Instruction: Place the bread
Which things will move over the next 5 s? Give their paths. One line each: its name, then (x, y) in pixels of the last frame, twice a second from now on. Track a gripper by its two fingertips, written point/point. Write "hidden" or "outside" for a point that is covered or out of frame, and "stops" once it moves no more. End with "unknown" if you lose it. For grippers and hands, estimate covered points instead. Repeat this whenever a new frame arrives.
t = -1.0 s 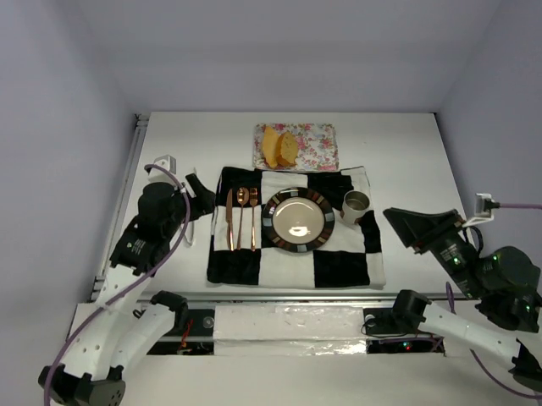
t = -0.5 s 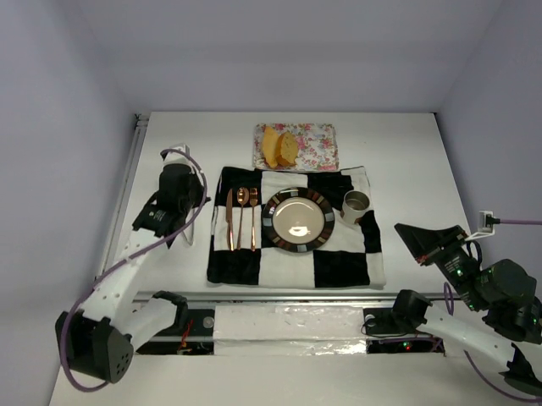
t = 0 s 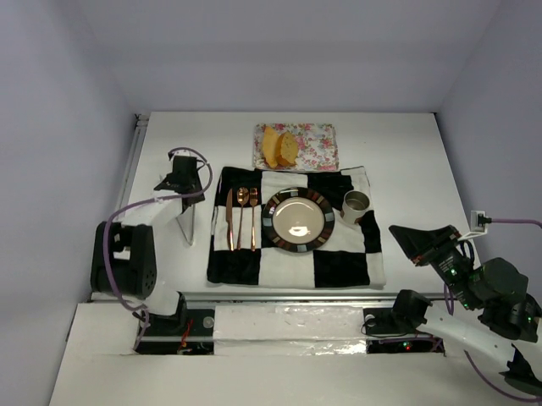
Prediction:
metal tongs: (183, 206) (184, 204) (183, 176) (216, 186) (233, 205) (239, 211) (243, 206) (266, 183) (292, 173) stops
robot's left gripper: (186, 198)/(194, 196) (193, 188)/(195, 188) (191, 159)/(191, 159) (225, 166)/(225, 166) (234, 182)/(234, 182) (239, 188)/(239, 188) (241, 187)/(237, 197) (227, 178)/(240, 185) (205, 206)/(228, 207) (202, 209)/(226, 211) (201, 208)/(225, 211)
robot's right gripper: (391, 222)/(393, 222) (370, 226)/(373, 227) (314, 225)/(332, 225) (257, 219)/(272, 215) (229, 236)/(240, 229) (225, 233)/(229, 230) (231, 224)/(235, 222) (250, 204)/(256, 204) (283, 186)/(295, 186) (286, 188)/(299, 187) (291, 184)/(296, 184)

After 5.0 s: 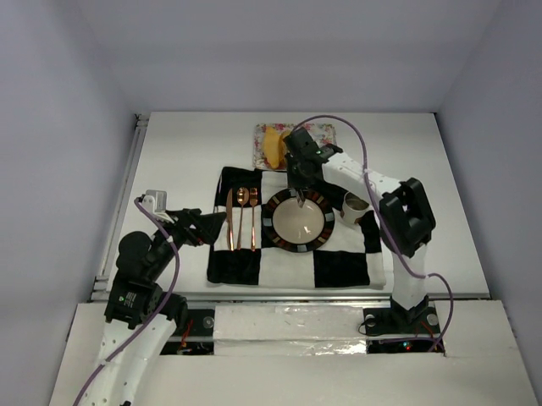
metal tongs: (296, 171) (315, 188) (318, 240) (306, 205) (297, 165) (288, 166) (304, 179) (311, 237) (311, 231) (346, 189) (387, 160)
round bread slice: (290, 148) (307, 155) (305, 216) (300, 220) stops
long bread slice: (272, 147) (272, 147) (272, 147) (272, 147) (272, 147) (270, 146) (277, 154) (281, 210) (280, 225) stops
robot's right gripper: (291, 184)/(296, 184) (309, 203)/(314, 203) (309, 260)/(321, 258) (297, 218)/(309, 218) (287, 177)/(298, 179) (281, 179)/(287, 180) (297, 184)/(302, 185) (305, 265)/(310, 265) (297, 249)/(309, 250) (347, 169)/(356, 174) (381, 179)/(390, 184)

